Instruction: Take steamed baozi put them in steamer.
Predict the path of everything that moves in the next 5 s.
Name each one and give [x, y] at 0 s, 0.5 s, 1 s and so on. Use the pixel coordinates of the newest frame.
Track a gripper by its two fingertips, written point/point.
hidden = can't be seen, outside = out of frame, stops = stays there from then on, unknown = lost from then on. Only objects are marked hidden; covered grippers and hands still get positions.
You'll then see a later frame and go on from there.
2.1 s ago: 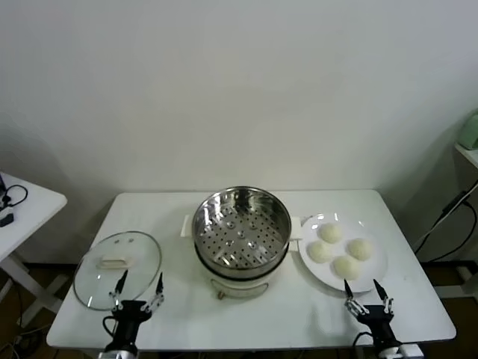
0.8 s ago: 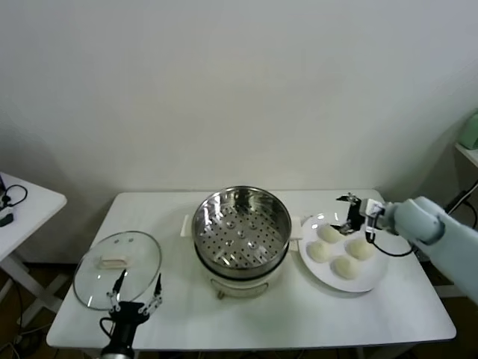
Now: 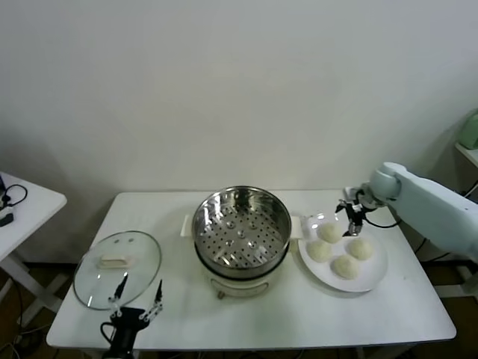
white steamed baozi: [330, 233] [330, 233] [319, 213] [307, 194] [290, 181] [252, 194] [238, 204] [242, 209] [244, 212] stops
robot's right gripper: [334, 215]/[340, 239] [329, 221]/[336, 243] [327, 224]/[332, 240] [319, 195]/[327, 211] [268, 171]/[284, 185] [227, 194]/[247, 201] [227, 205]/[246, 210] [233, 210]/[252, 214] [228, 208]/[254, 214] [252, 195]/[277, 209] [312, 204]/[326, 230]

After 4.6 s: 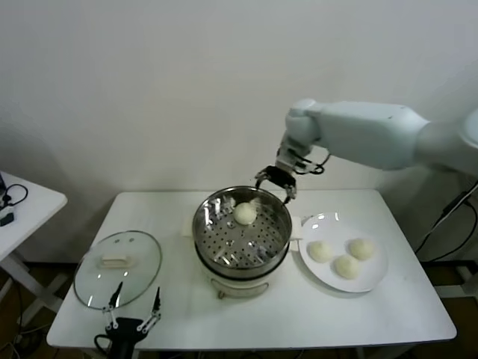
white steamed baozi: [320, 251] [320, 251] [320, 251] [319, 251] [318, 250] [318, 245] [323, 222] [279, 194] [236, 206] [222, 223] [219, 228]
robot's right gripper: [265, 192]/[289, 209] [318, 209]/[330, 235] [322, 233]/[330, 259] [319, 237]/[325, 262] [317, 240]/[322, 260] [317, 239]/[321, 257] [319, 210]/[326, 228] [273, 182]/[281, 202] [228, 199]/[235, 218] [217, 216]/[224, 233] [213, 217]/[222, 240]

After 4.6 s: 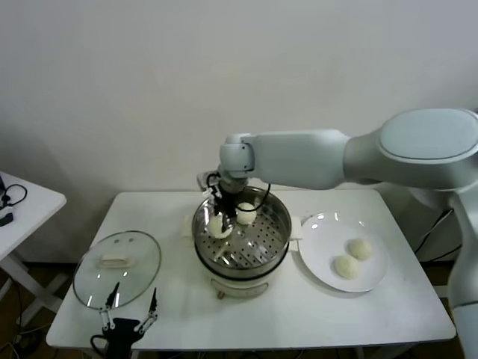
white steamed baozi: [347, 267] [347, 267] [347, 267] [347, 267] [347, 266] [347, 266] [347, 265] [346, 245] [308, 196] [269, 226] [244, 247]
robot's right gripper: [215, 218]/[222, 236] [216, 214]/[226, 238] [295, 199]/[310, 224] [341, 227]/[354, 254] [342, 245]/[352, 271] [343, 253]/[352, 279] [343, 257]/[349, 276] [341, 237]/[351, 255] [301, 191]/[317, 207] [248, 223]/[268, 232] [234, 252]/[254, 257]

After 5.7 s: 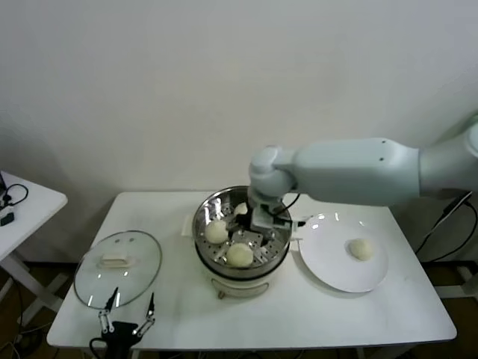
white steamed baozi: [361, 249] [361, 249] [361, 249] [361, 249] [361, 248] [361, 248] [361, 238] [317, 199] [268, 207] [265, 227] [262, 231]
robot's right gripper: [230, 243]/[260, 250] [297, 205]/[318, 228] [344, 217]/[356, 243] [355, 229]/[365, 253] [358, 235]/[368, 259] [358, 239]/[366, 258] [359, 233]/[366, 248] [319, 194]/[327, 210] [268, 198]/[276, 215] [263, 219]/[271, 235] [260, 217]/[270, 242]

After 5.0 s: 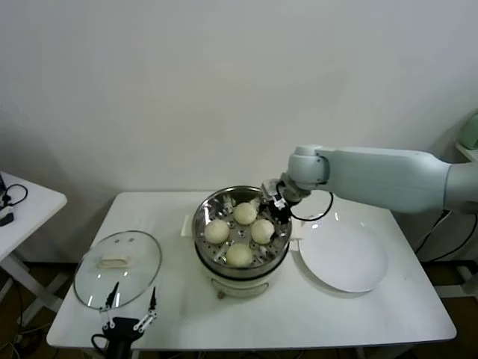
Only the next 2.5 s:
robot's left gripper: [116, 285]/[152, 289] [119, 281]/[154, 285] [120, 278]/[155, 282] stops
robot's right gripper: [260, 217]/[270, 242] [262, 188]/[264, 216] [282, 161]/[267, 185] [323, 173]/[300, 187] [351, 229]/[325, 235] [356, 268]/[330, 270]

